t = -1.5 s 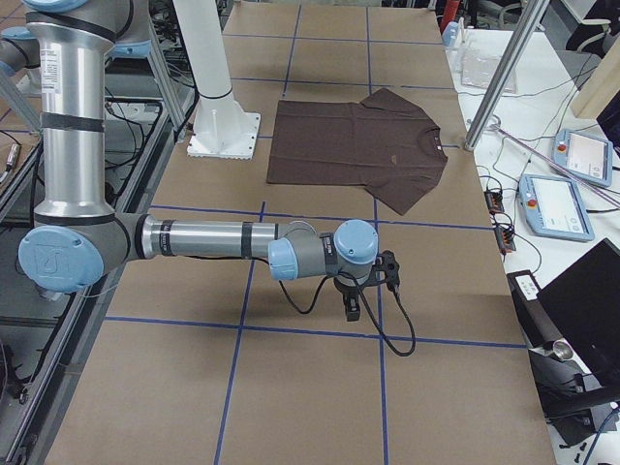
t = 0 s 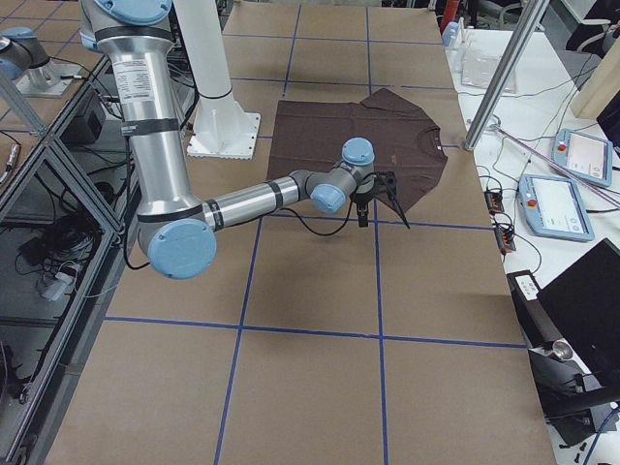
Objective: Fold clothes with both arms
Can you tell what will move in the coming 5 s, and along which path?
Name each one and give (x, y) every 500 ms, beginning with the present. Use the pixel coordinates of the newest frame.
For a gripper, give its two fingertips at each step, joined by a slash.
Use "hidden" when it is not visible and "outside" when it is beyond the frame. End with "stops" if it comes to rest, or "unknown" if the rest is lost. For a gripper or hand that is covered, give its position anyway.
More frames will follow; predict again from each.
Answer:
robot's left gripper: outside outside outside outside outside outside outside outside outside outside (377, 22)/(378, 26)
robot's right gripper: (360, 206)/(362, 230) (386, 181)/(385, 202) (398, 194)/(397, 213) (400, 201)/(398, 217) (400, 207)/(399, 217) (400, 210)/(400, 211) (403, 194)/(403, 194) (402, 168)/(402, 168) (400, 161)/(400, 161) (393, 139)/(391, 154) (368, 135)/(364, 155)

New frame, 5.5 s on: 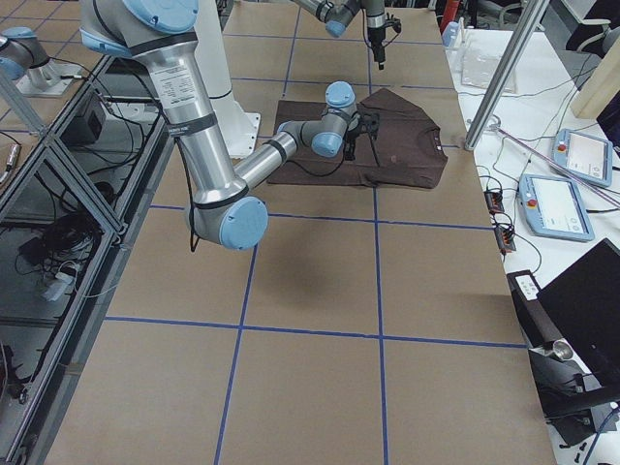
robot's left gripper: (376, 64)/(380, 72) (380, 75)/(385, 84) (379, 82)/(383, 90) (379, 85)/(382, 93) (380, 87)/(383, 93) (381, 88)/(383, 93) (384, 91)/(384, 92) (387, 93)/(387, 93) (384, 111)/(384, 111) (384, 115)/(385, 116) (376, 113)/(383, 119)

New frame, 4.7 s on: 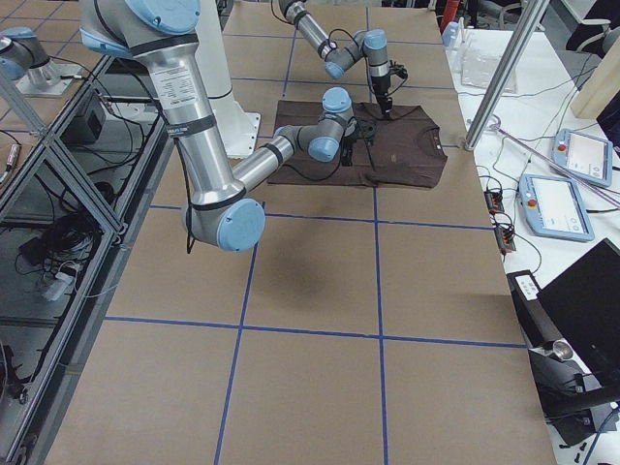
robot's left gripper: (383, 115)/(386, 117) (367, 113)/(374, 119) (339, 101)/(344, 105) (328, 96)/(333, 100) (327, 96)/(332, 100) (327, 96)/(332, 100) (327, 96)/(332, 100) (327, 96)/(332, 99) (306, 87)/(312, 92) (287, 95)/(293, 102) (277, 98)/(282, 105)
robot's right gripper: (353, 143)/(349, 164) (351, 142)/(347, 163) (325, 143)/(318, 163) (287, 155)/(278, 173) (271, 164)/(261, 179) (270, 172)/(262, 183) (269, 176)/(265, 182) (271, 179)/(271, 179) (272, 171)/(272, 172) stops

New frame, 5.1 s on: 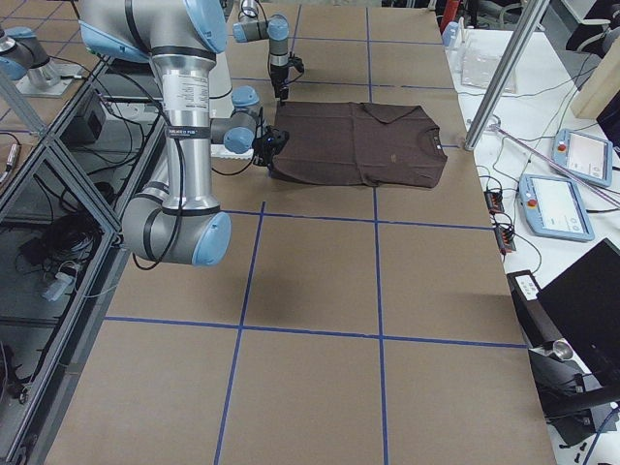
dark brown T-shirt: (356, 144) (356, 144) (356, 144) (354, 145) (349, 146) (344, 148) (351, 149) (361, 150) (369, 150) stops
robot's left gripper: (277, 98)/(282, 106) (277, 99)/(281, 106) (278, 101)/(280, 104) (278, 100)/(278, 100) (275, 91)/(275, 92) (271, 84)/(271, 85) (302, 91)/(302, 91) (342, 89)/(342, 89) (374, 89)/(374, 90) (393, 96)/(393, 96) (394, 100)/(394, 101)
robot's right gripper: (271, 168)/(271, 168) (271, 168)/(271, 168) (271, 168)/(271, 168) (271, 167)/(271, 168) (250, 164)/(250, 164) (255, 159)/(255, 159) (288, 157)/(288, 158) (336, 165)/(336, 165) (375, 170)/(375, 171) (389, 177)/(389, 177) (393, 181)/(393, 181)

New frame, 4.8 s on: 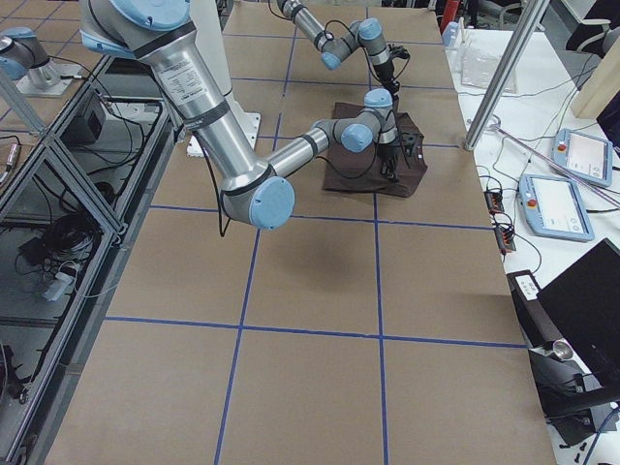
robot's left gripper: (395, 100)/(395, 100) (393, 101)/(395, 101) (392, 99)/(396, 101) (381, 92)/(386, 94) stops
robot's right gripper: (392, 180)/(392, 181) (394, 182)/(394, 182) (395, 174)/(393, 181) (368, 168)/(361, 180) (344, 168)/(334, 180) (338, 169)/(328, 181) (332, 176)/(322, 187) (327, 181)/(317, 191) (326, 184)/(318, 193) (323, 188)/(323, 188) (322, 184)/(322, 184)

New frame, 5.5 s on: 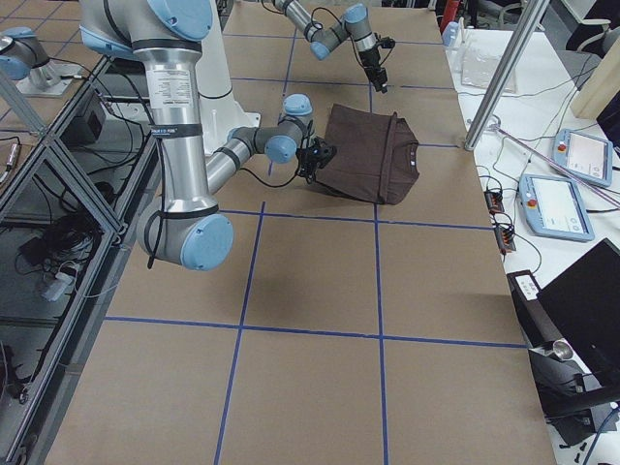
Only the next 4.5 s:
dark brown T-shirt: (367, 155) (341, 160) (315, 164) (294, 168) stops
robot's left gripper: (378, 92)/(384, 93) (372, 98)/(378, 99) (369, 100)/(375, 102) (361, 104)/(367, 105) (331, 106)/(337, 106) (315, 109)/(321, 110) (307, 113)/(313, 115) (302, 116)/(308, 118) (305, 118)/(305, 118) (310, 115)/(310, 115)
robot's right gripper: (313, 180)/(313, 180) (275, 168)/(275, 168) (236, 157)/(236, 157) (222, 155)/(219, 159) (270, 136)/(256, 151) (291, 136)/(276, 153) (294, 139)/(278, 155) stops

